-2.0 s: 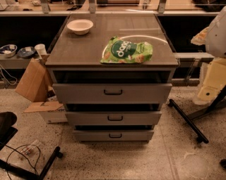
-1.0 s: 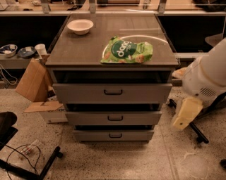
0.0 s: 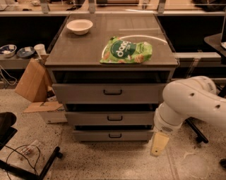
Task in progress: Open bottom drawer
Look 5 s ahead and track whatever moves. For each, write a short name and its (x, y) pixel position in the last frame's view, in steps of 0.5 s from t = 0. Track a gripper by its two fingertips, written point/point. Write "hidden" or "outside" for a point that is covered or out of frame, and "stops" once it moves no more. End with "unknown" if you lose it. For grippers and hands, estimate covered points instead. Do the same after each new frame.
robot gripper with yellow fingers: (154, 155)/(155, 110) (153, 158)/(153, 114) (143, 163)/(144, 122) (139, 164)/(140, 127) (138, 165)/(139, 130) (138, 164)/(138, 131) (138, 160)/(137, 129) (138, 155)/(136, 126) (138, 152)/(136, 126) (137, 151)/(135, 126) (137, 148)/(135, 129)

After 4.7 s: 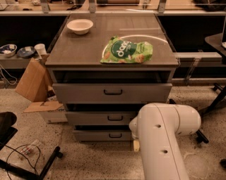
grey drawer with black handle: (114, 133) (114, 135) (114, 136) (114, 140) (114, 139) (114, 139) (114, 139) (114, 139) (114, 140) (114, 146) (114, 148)
robot gripper with yellow fingers: (136, 151)/(135, 127) (137, 147)/(136, 131) (137, 143)/(136, 135) (139, 148)/(138, 141) (138, 147)/(137, 140) (138, 148)/(137, 138) (138, 154)/(137, 132) (138, 158)/(138, 133) (139, 165)/(139, 141) (140, 165)/(139, 152) (141, 168)/(141, 158)

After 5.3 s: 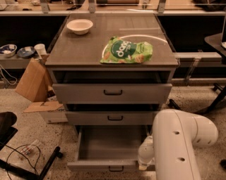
grey drawer with black handle: (114, 149) (114, 150) (114, 152) (114, 153) (114, 154) (114, 154) (114, 154) (114, 154) (114, 154) (114, 157) (114, 160)
robot gripper with yellow fingers: (142, 170)/(142, 161) (143, 172)/(142, 163) (143, 174)/(142, 166) (143, 176)/(143, 168) (143, 178)/(143, 170) (143, 179)/(142, 169) (143, 179)/(142, 167) (142, 179)/(142, 166) (142, 179)/(142, 170) outside outside

